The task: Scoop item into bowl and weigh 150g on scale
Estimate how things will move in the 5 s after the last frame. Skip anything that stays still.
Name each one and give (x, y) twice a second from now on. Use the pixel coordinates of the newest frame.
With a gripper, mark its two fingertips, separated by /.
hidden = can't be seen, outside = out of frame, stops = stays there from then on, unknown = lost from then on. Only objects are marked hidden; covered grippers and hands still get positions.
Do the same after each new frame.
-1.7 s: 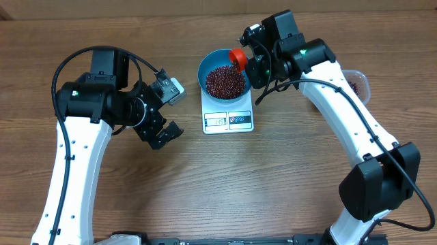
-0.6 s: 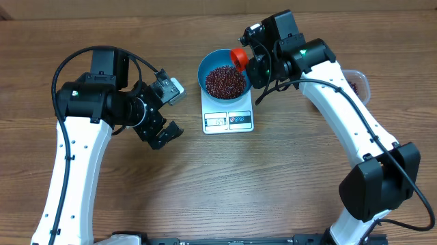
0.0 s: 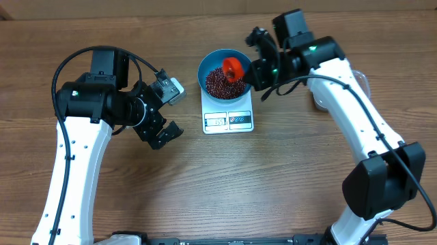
orange measuring scoop: (235, 70) (323, 62) (351, 63) hidden hidden (229, 65) (227, 68) (224, 73) (229, 75) (234, 74) (237, 69)
robot's right gripper: (248, 78)/(248, 78) (330, 71)/(330, 71) (359, 80)/(359, 80) (354, 78)/(354, 78) (286, 59)/(286, 59) (242, 75)/(242, 75) (245, 78)/(245, 78) (237, 89)/(237, 89) (240, 81)/(240, 81) (251, 77)/(251, 77) (250, 77)/(250, 77)

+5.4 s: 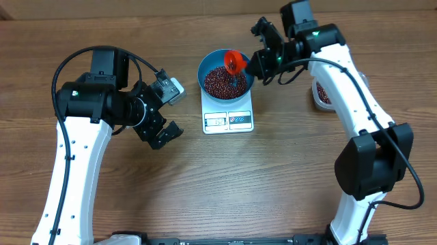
orange measuring scoop: (237, 63) (231, 73) (218, 85) (227, 80) (231, 77) (229, 77) stops
robot's right gripper: (248, 69)/(248, 69) (240, 81)/(240, 81) (229, 92)/(229, 92) (243, 83)/(243, 83) (247, 79)/(247, 79) (237, 83)/(237, 83) (239, 82)/(239, 82) (236, 83)/(236, 83) (238, 81)/(238, 81) (241, 82)/(241, 82) (241, 82)/(241, 82)

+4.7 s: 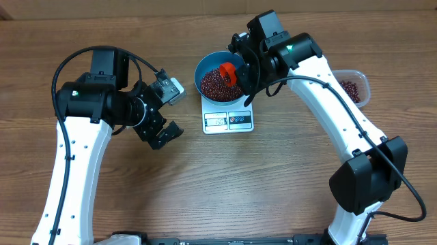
orange measuring scoop: (230, 74) (228, 75) (225, 76) (261, 72) (308, 67) (323, 62) (278, 60) (235, 63) (230, 67) (234, 68) (221, 76)
robot's right gripper: (241, 82)/(241, 81) (240, 82)/(240, 82) (236, 84)/(236, 84) (258, 68)/(258, 68) (337, 72)/(337, 72) (346, 72)/(346, 72) (289, 70)/(289, 70) (249, 70)/(249, 70) (243, 76)/(243, 76) (244, 74)/(244, 74) (230, 84)/(230, 84)

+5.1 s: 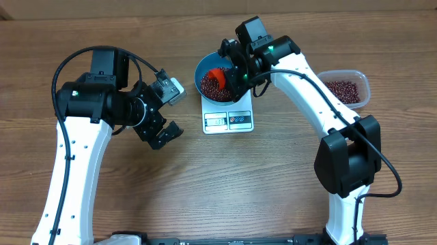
orange measuring scoop: (218, 78) (219, 78) (221, 77) (225, 73) (245, 68) (246, 67) (240, 67) (241, 64) (240, 63) (237, 64) (234, 64)
robot's right gripper: (229, 86)/(229, 86) (231, 84)/(231, 84) (232, 81)/(232, 81) (237, 79)/(237, 79) (263, 73)/(263, 73) (264, 71)/(264, 71) (254, 72)/(254, 72) (254, 70)/(254, 70) (252, 69)/(252, 69) stops

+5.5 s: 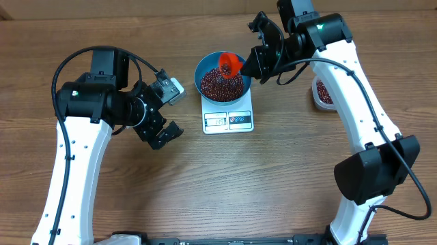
orange measuring scoop: (231, 65) (237, 64) (237, 65) (234, 65) (232, 66) (228, 66) (222, 67) (222, 68) (218, 70) (220, 72) (219, 73)
robot's right gripper: (245, 71)/(245, 71) (254, 68)/(254, 68) (245, 75)/(245, 75) (247, 73)/(247, 73) (245, 71)/(245, 71) (235, 72)/(235, 72) (234, 75)/(234, 75) (234, 73)/(234, 73) (229, 76)/(229, 76) (237, 78)/(237, 78) (231, 79)/(231, 79)

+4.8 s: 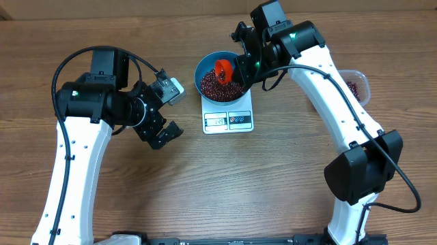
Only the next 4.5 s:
orange measuring scoop: (225, 71) (230, 70) (290, 61) (353, 69) (361, 84) hidden (245, 65) (233, 69) (226, 76) (225, 74)
robot's right gripper: (235, 78)/(235, 78) (231, 78)/(231, 78) (308, 64)/(308, 64) (374, 73)/(375, 73) (362, 84)/(362, 84) (327, 65)/(327, 65) (267, 67)/(267, 67) (240, 78)/(240, 78) (237, 90)/(237, 90) (237, 83)/(237, 83)

